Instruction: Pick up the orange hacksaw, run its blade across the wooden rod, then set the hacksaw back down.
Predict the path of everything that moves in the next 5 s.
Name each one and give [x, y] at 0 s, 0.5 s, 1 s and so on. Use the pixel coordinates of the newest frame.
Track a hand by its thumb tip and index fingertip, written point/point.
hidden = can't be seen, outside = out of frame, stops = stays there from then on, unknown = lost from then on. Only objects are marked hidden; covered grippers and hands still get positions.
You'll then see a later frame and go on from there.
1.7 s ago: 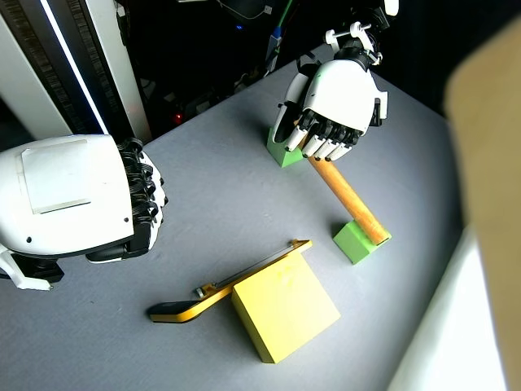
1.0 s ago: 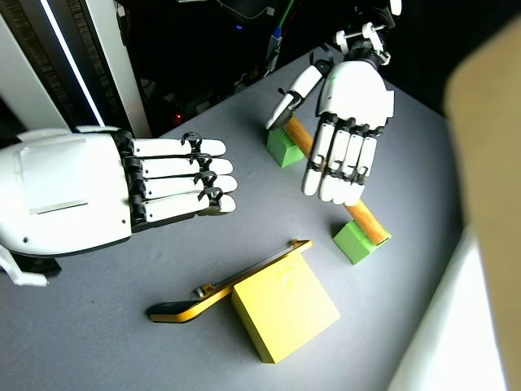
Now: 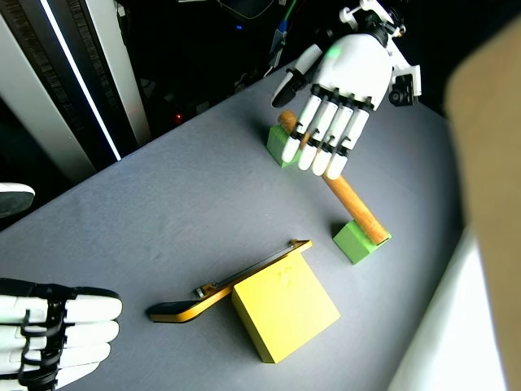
left robot hand: [33, 195]/[121, 305] [35, 233]/[116, 332] [37, 272]/[112, 360] [44, 294]/[114, 369] [56, 302]/[126, 361] [81, 310]/[153, 361] [116, 308]/[185, 356] [151, 302]/[216, 347] [174, 288]/[237, 332] [185, 280]/[247, 321] [187, 284]/[247, 320]
right robot hand: [274, 105]/[287, 160] [278, 91]/[292, 146] [282, 78]/[298, 131] [282, 66]/[297, 119] [280, 65]/[288, 118] [284, 67]/[287, 120] [285, 68]/[286, 121] [282, 68]/[282, 121] stops

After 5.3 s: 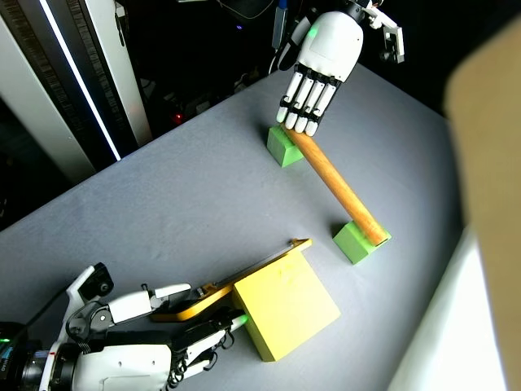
orange hacksaw: [227, 284] [216, 274] [186, 239] [172, 238] [164, 239] [220, 214] [273, 182] [289, 180] [290, 187] [290, 192] [302, 188]
left robot hand: [190, 288]/[247, 318] [183, 281]/[221, 291] [164, 260]/[187, 256] [140, 243]/[172, 243] [110, 228]/[153, 234] [164, 205]/[205, 213] [224, 178]/[257, 185] [249, 176]/[278, 182] [256, 181]/[281, 187] [256, 185]/[279, 191] [268, 183]/[289, 189]

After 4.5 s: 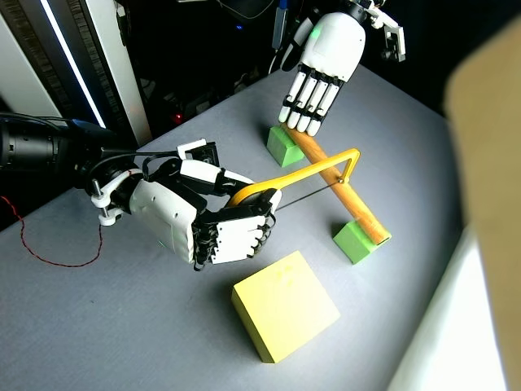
orange hacksaw: [290, 192] [302, 188] [314, 184] [326, 176] [330, 169] [317, 175] [285, 200] [272, 190] [255, 183] [238, 176] [221, 169]
left robot hand: [256, 185]/[279, 191] [268, 183]/[289, 189] [280, 182]/[298, 187] [294, 174]/[312, 180] [300, 167]/[318, 172] [285, 175]/[303, 180] [250, 198]/[266, 204] [238, 177]/[258, 185] [224, 171]/[243, 178] [209, 169]/[227, 174] [194, 167]/[211, 170]

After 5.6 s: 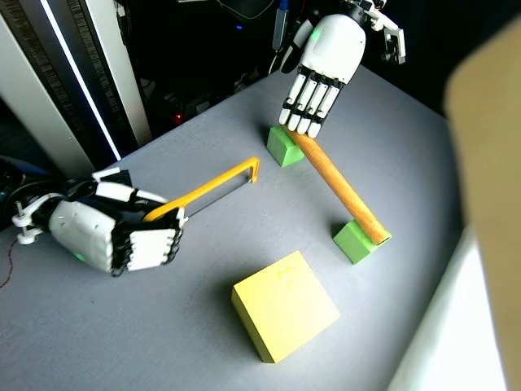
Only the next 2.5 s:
orange hacksaw: [199, 201] [201, 206] [208, 213] [218, 239] stops
left robot hand: [169, 202]/[182, 209] [168, 199]/[186, 221] [169, 171]/[196, 246] [170, 149]/[207, 244] [188, 119]/[246, 170] [191, 110]/[225, 86]
right robot hand: [283, 72]/[282, 124] [283, 72]/[282, 124] [281, 74]/[283, 126] [277, 83]/[283, 137] [264, 102]/[272, 150] [256, 112]/[264, 132]

